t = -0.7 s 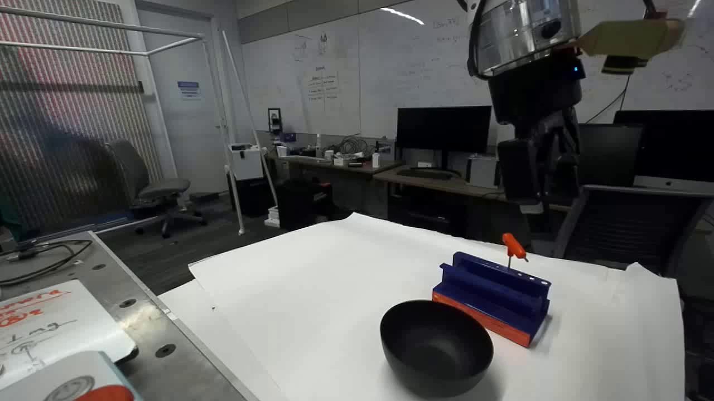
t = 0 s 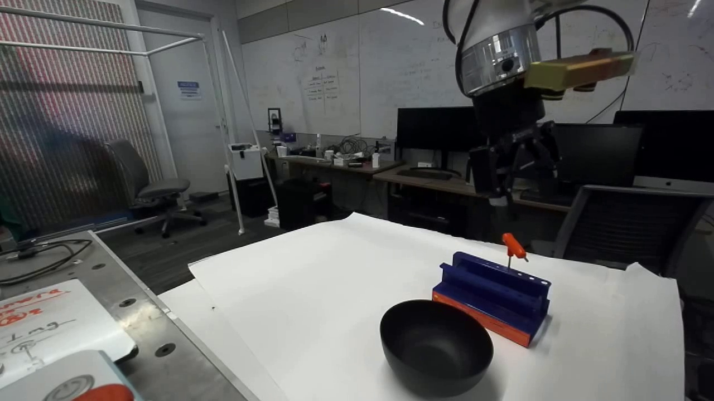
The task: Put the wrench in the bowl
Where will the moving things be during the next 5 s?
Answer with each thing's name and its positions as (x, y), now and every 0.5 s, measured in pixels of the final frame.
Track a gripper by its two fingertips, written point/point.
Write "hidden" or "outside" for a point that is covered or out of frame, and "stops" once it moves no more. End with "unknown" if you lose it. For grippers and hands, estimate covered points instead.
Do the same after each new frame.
orange T-handle hex wrench: (512, 256) (512, 256) (512, 256) (512, 256) (514, 257) (517, 252) (518, 242) (513, 236) (506, 266) (496, 308) (489, 359)
gripper: (548, 199)/(511, 222) (523, 200)/(481, 211) (520, 218)/(479, 225) (519, 239)/(479, 246) (520, 255)/(497, 259) (521, 259)/(513, 260) (529, 223)/(520, 225) (522, 195)/(514, 196) (502, 273)/(497, 273) (493, 319)/(489, 320) (484, 313)/(471, 315)

